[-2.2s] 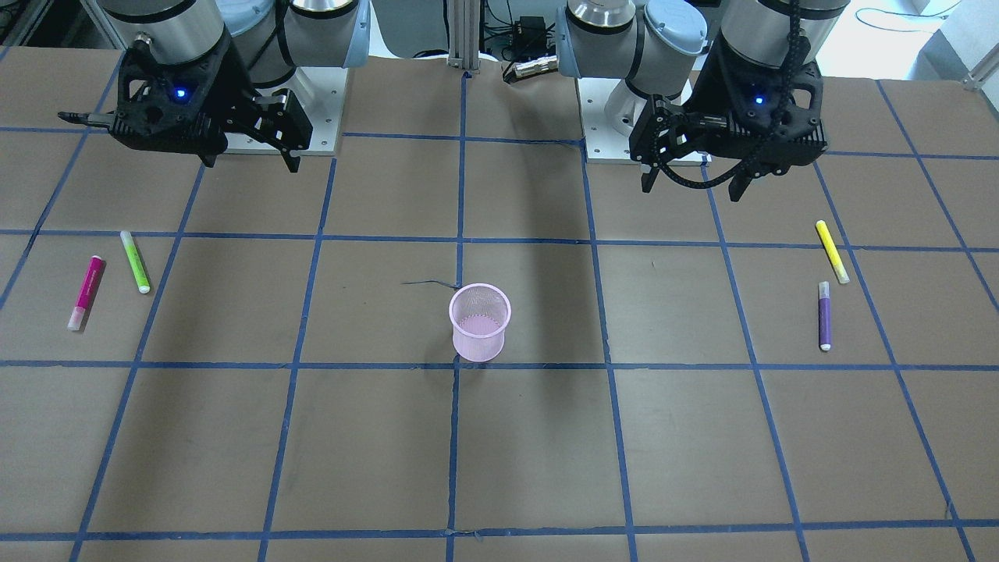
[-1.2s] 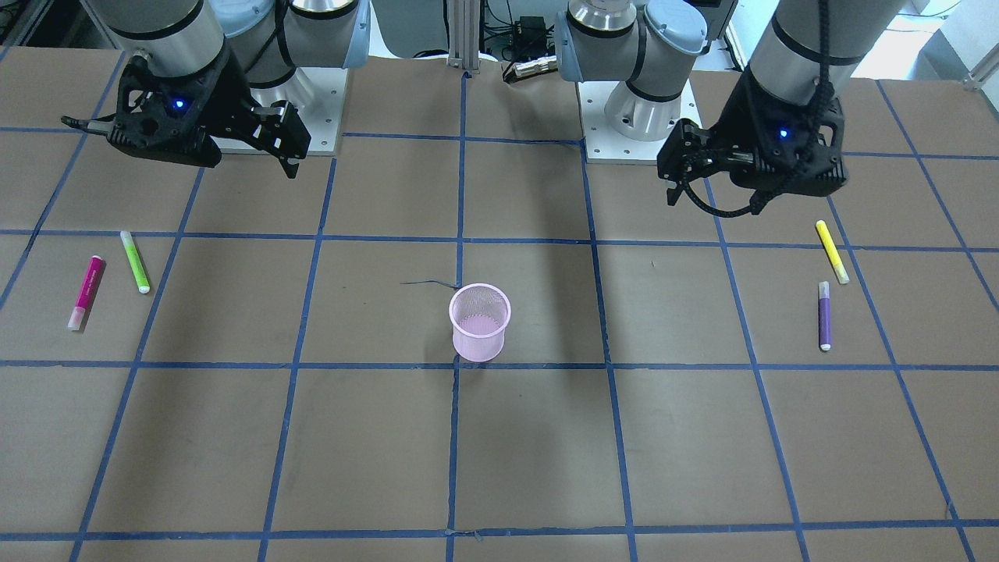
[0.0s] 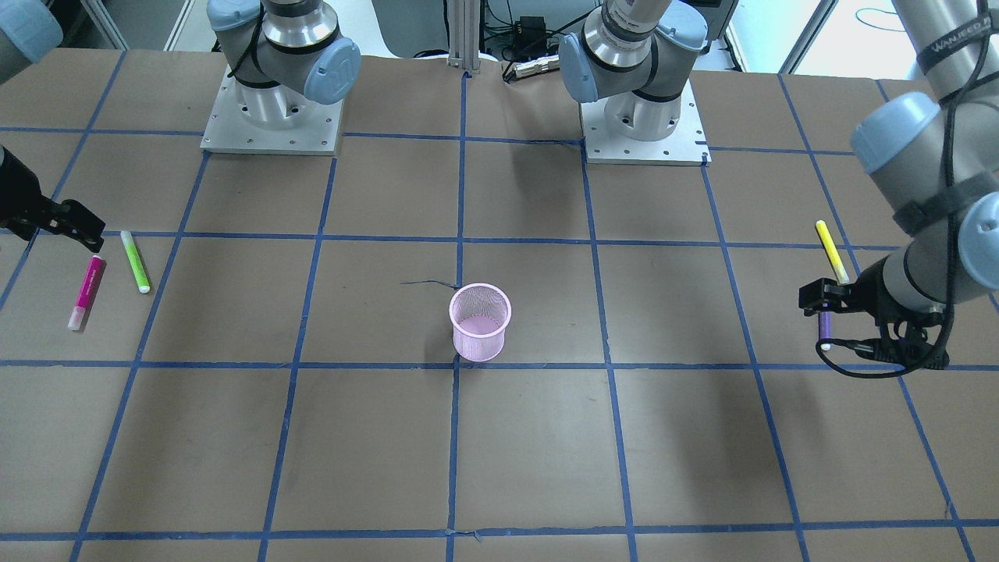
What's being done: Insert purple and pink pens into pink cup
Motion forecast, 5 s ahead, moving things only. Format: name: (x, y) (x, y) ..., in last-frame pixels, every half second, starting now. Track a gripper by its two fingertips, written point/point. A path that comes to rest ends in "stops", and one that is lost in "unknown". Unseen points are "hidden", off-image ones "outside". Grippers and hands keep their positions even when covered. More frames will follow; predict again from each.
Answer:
pink pen: (86, 293) (86, 293) (86, 293) (86, 293) (86, 293) (93, 294) (114, 296) (136, 297) (204, 295) (374, 280) (449, 258)
robot's left gripper: (871, 316)/(806, 306) (871, 327)/(814, 319) (864, 332)/(810, 322) (861, 344)/(808, 332) (853, 347)/(802, 336) (840, 349)/(796, 339) (847, 346)/(797, 335) (848, 339)/(798, 327) (839, 337)/(806, 330) (834, 341)/(824, 339) (841, 352)/(831, 349)
robot's right gripper: (99, 246)/(36, 234) (73, 275)/(17, 266) (100, 280)/(54, 270) (109, 277)/(70, 269) (109, 278)/(78, 272) (100, 277)/(86, 275) (82, 269)/(73, 267) (73, 264)/(63, 263) (228, 278)/(219, 276) (410, 258)/(403, 253) (484, 234)/(479, 228)

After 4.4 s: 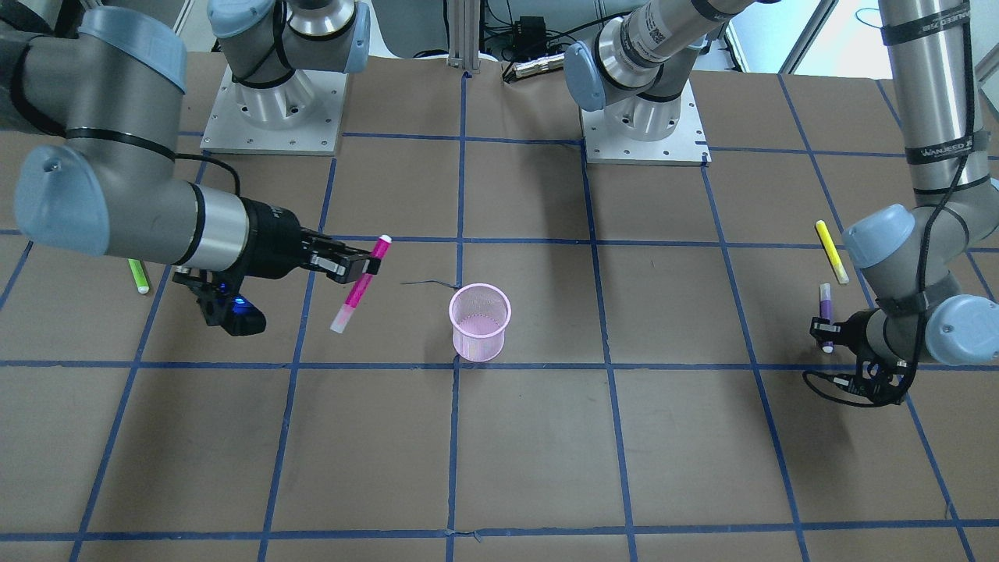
pink pen: (361, 284) (436, 261) (486, 249) (489, 256) (492, 264) (490, 278) (481, 307) (478, 317) stops
purple pen: (826, 317) (833, 326) (835, 331) (826, 328) (818, 324) (808, 322) (794, 322) (709, 318) (585, 314) (535, 311) (514, 309)
robot's left gripper: (830, 339)/(821, 337) (842, 351)/(832, 348) (839, 349)/(829, 346) (833, 340)/(822, 336) (823, 341)/(812, 337) (812, 341)/(802, 337) (806, 341)/(795, 336) (730, 337)/(719, 332) (602, 339)/(589, 334) (525, 311)/(511, 307) (512, 323)/(499, 319)
robot's right gripper: (389, 262)/(382, 258) (478, 236)/(473, 230) (499, 237)/(494, 231) (505, 248)/(501, 241) (505, 250)/(501, 243) (505, 257)/(499, 245) (501, 272)/(480, 235) (437, 290)/(408, 243) (354, 273)/(312, 233) (300, 255)/(232, 236) (288, 243)/(211, 233)

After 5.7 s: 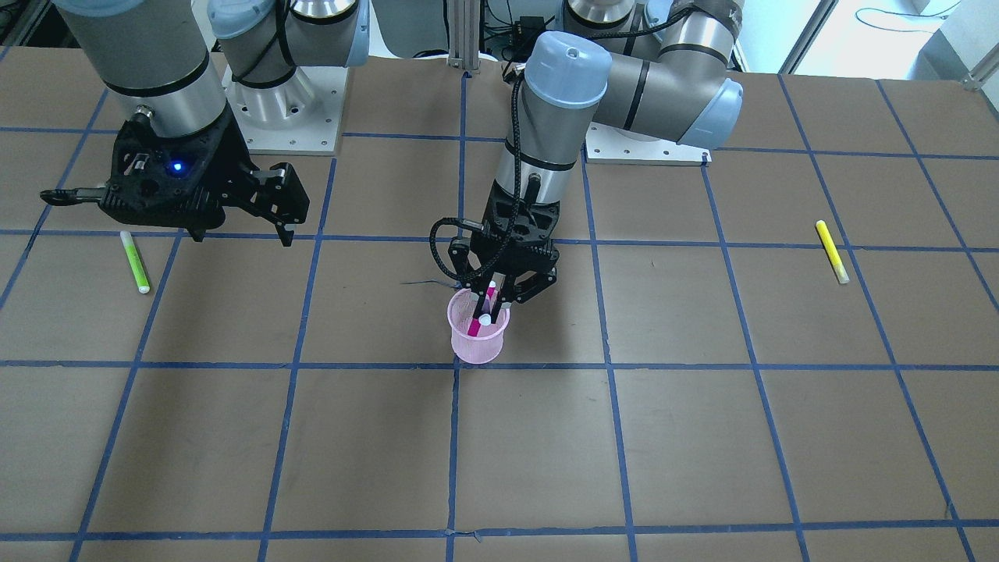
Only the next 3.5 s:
purple pen: (485, 306) (485, 308) (485, 313) (485, 317) (484, 321) (484, 324) stops
robot's left gripper: (488, 319)/(476, 316) (488, 322)/(476, 319) (490, 327)/(478, 323) (489, 331)/(478, 327) (489, 332)/(478, 328) (508, 335)/(471, 325) (539, 329)/(470, 310) (636, 272)/(562, 262)

